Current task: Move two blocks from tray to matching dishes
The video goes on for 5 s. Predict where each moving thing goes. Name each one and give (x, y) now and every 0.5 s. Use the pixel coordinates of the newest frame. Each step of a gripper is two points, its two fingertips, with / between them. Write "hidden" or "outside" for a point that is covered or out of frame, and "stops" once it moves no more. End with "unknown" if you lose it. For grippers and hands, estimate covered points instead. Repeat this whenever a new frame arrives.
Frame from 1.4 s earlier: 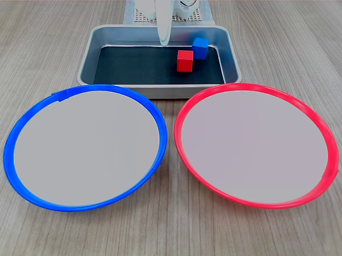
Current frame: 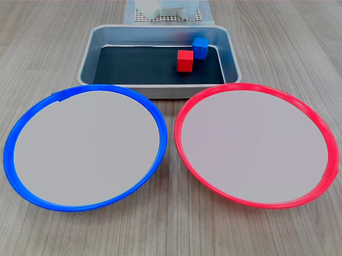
blue cube: (200, 49) (200, 49) (200, 49) (200, 48) (191, 45) (128, 81) (102, 141) (89, 164) (86, 166) stops
red cube: (185, 61) (185, 61) (185, 61) (185, 61) (185, 61) (185, 64) (185, 65) (185, 65) (185, 65) (185, 65) (204, 45)
white robot gripper: outside outside outside (184, 38)/(210, 41) (181, 44)/(202, 48) (122, 77)/(134, 90) (101, 107)/(119, 125) (159, 46)/(162, 55) (181, 39)/(175, 50) (190, 50)/(177, 69) (205, 41)/(201, 53)

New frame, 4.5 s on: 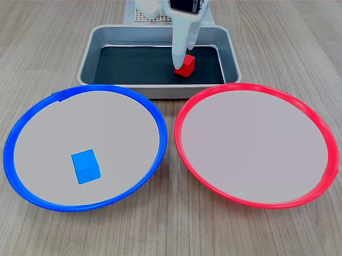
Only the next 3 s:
red cube: (185, 65) (204, 45) (269, 118) (258, 160) stops
white robot gripper: (190, 50)/(177, 69) (205, 41)/(201, 53) (262, 109)/(274, 127) (205, 63)/(206, 69) (163, 50)/(162, 44) (167, 46)/(166, 41) (167, 46)/(166, 42)

